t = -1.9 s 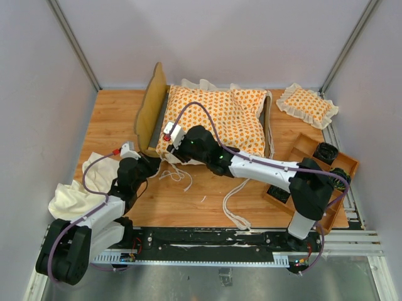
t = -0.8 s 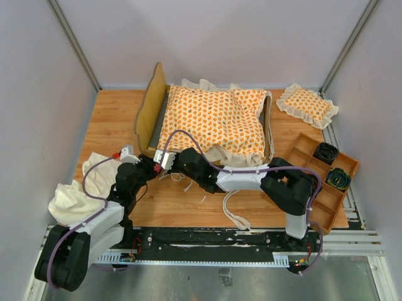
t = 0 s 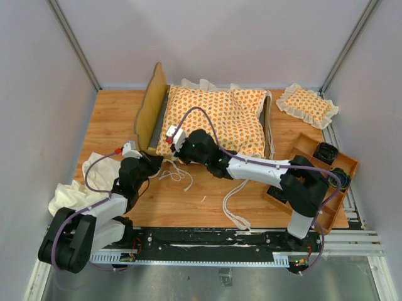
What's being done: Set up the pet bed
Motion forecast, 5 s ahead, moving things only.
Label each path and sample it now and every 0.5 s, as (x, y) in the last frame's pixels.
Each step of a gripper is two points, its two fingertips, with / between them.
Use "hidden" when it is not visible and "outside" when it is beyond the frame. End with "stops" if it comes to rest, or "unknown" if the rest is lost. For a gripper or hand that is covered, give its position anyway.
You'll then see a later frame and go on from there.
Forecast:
robot's right gripper: (172, 151)/(172, 151) (178, 150)/(179, 149) (168, 166)/(168, 155) (170, 153)/(170, 153) (170, 158)/(170, 158) (177, 145)/(177, 144) (185, 151)/(186, 143) (174, 178)/(169, 172) (174, 167)/(168, 162) (170, 158)/(170, 158) (166, 155)/(166, 155)

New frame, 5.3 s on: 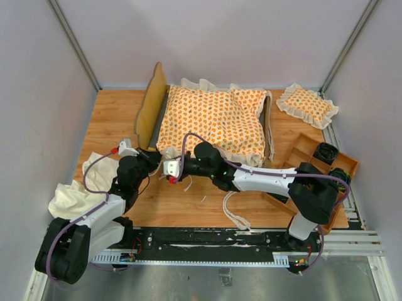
robot's left gripper: (160, 151)/(160, 151) (141, 150)/(149, 144) (162, 158)/(170, 155) (166, 169)/(173, 165) (168, 160)/(168, 160) (151, 156)/(151, 156) (149, 156)/(149, 156) (149, 155)/(149, 155) (148, 155)/(148, 155) (146, 152)/(146, 152) (138, 151)/(146, 146)
robot's right gripper: (164, 162)/(164, 162) (163, 169)/(168, 157) (200, 166)/(210, 155) (202, 171)/(210, 157) (203, 154)/(203, 153) (197, 159)/(198, 157) (218, 167)/(226, 160) (228, 165)/(228, 164) (236, 171)/(236, 171) (236, 161)/(236, 161) (241, 162)/(249, 157)

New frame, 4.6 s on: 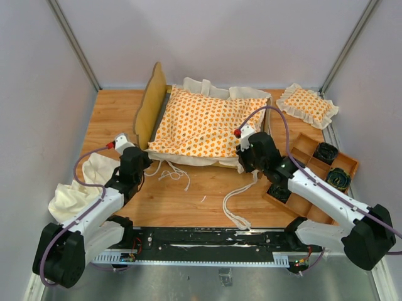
wooden pet bed frame: (201, 122) (201, 122) (201, 122) (201, 122) (201, 122) (201, 122) (201, 122) (200, 122) (196, 121) (192, 120) (188, 119)
orange patterned mattress with ties: (208, 125) (208, 126) (209, 126) (210, 126) (210, 126) (210, 127) (209, 127) (207, 128) (204, 127) (201, 127) (197, 126)
robot's left gripper: (145, 152)/(145, 152) (135, 147)/(144, 141) (140, 146)/(150, 142) (161, 150)/(169, 148) (159, 150)/(167, 147) (154, 147)/(164, 144) (153, 145)/(163, 141) (146, 133)/(157, 129) (137, 135)/(147, 130) (129, 130)/(139, 124) (164, 138)/(175, 138)
robot's right gripper: (240, 160)/(241, 159) (240, 165)/(247, 160) (228, 176)/(234, 168) (216, 179)/(216, 169) (222, 164)/(222, 156) (223, 164)/(223, 164) (224, 184)/(226, 174) (240, 152)/(252, 145) (262, 147)/(274, 148) (243, 159)/(251, 160) (233, 157)/(239, 158)

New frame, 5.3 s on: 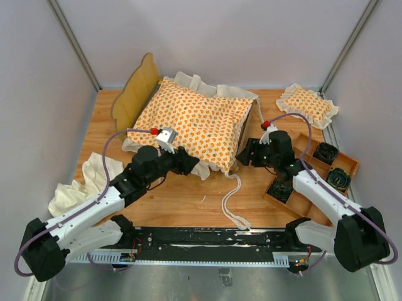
robot's left gripper: (188, 154)/(199, 158) (201, 164)/(211, 169) (195, 159)/(206, 164) (193, 159)/(204, 164) (192, 160)/(204, 164) (194, 159)/(205, 164) (194, 160)/(206, 165) (193, 159)/(204, 164) (190, 157)/(201, 162) stops
robot's right gripper: (237, 157)/(248, 157) (242, 178)/(249, 177) (237, 182)/(241, 183) (238, 184)/(240, 185) (240, 182)/(240, 182) (239, 176)/(240, 176) (233, 177)/(235, 176) (236, 194)/(239, 194) (232, 204)/(236, 203) (236, 202)/(236, 202) (241, 175)/(241, 175)

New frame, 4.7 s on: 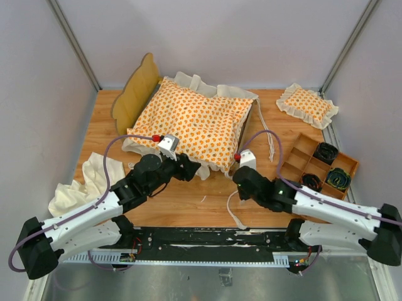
robot's left gripper: (189, 158)/(200, 163) (193, 161)/(204, 167) (205, 168)/(213, 175) (213, 166)/(218, 176) (214, 167)/(214, 167) (184, 151)/(184, 151) (162, 149)/(162, 149) (155, 155)/(155, 155) (155, 162)/(155, 162) (178, 156)/(179, 156) (201, 143)/(202, 143)
robot's right gripper: (239, 186)/(239, 186) (244, 167)/(244, 167) (244, 160)/(244, 160) (221, 158)/(221, 158) (214, 160)/(214, 160) (232, 177)/(240, 175) (239, 190)/(247, 188) (230, 190)/(237, 190) (229, 190)/(229, 190) (214, 192)/(214, 192) (196, 190)/(198, 188)

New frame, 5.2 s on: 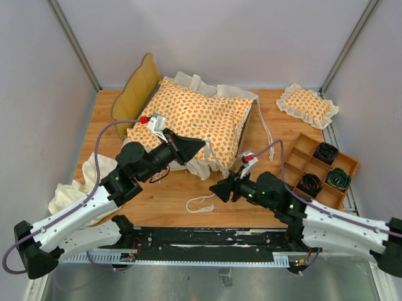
robot's left gripper: (205, 141)/(205, 141) (213, 163)/(213, 163) (217, 169)/(218, 170) (210, 166)/(218, 173) (148, 140)/(161, 139) (131, 144)/(144, 142) (128, 146)/(141, 145) (129, 148)/(142, 147) (131, 149)/(144, 148) (131, 149)/(143, 148) (148, 153)/(160, 155)
robot's right gripper: (210, 187)/(217, 182) (227, 175)/(235, 178) (223, 180)/(232, 182) (235, 182)/(244, 181) (197, 194)/(206, 193) (188, 201)/(194, 204) (191, 199)/(195, 201) (195, 199)/(196, 199) (193, 197)/(196, 198) (195, 199)/(195, 199) (205, 196)/(205, 196)

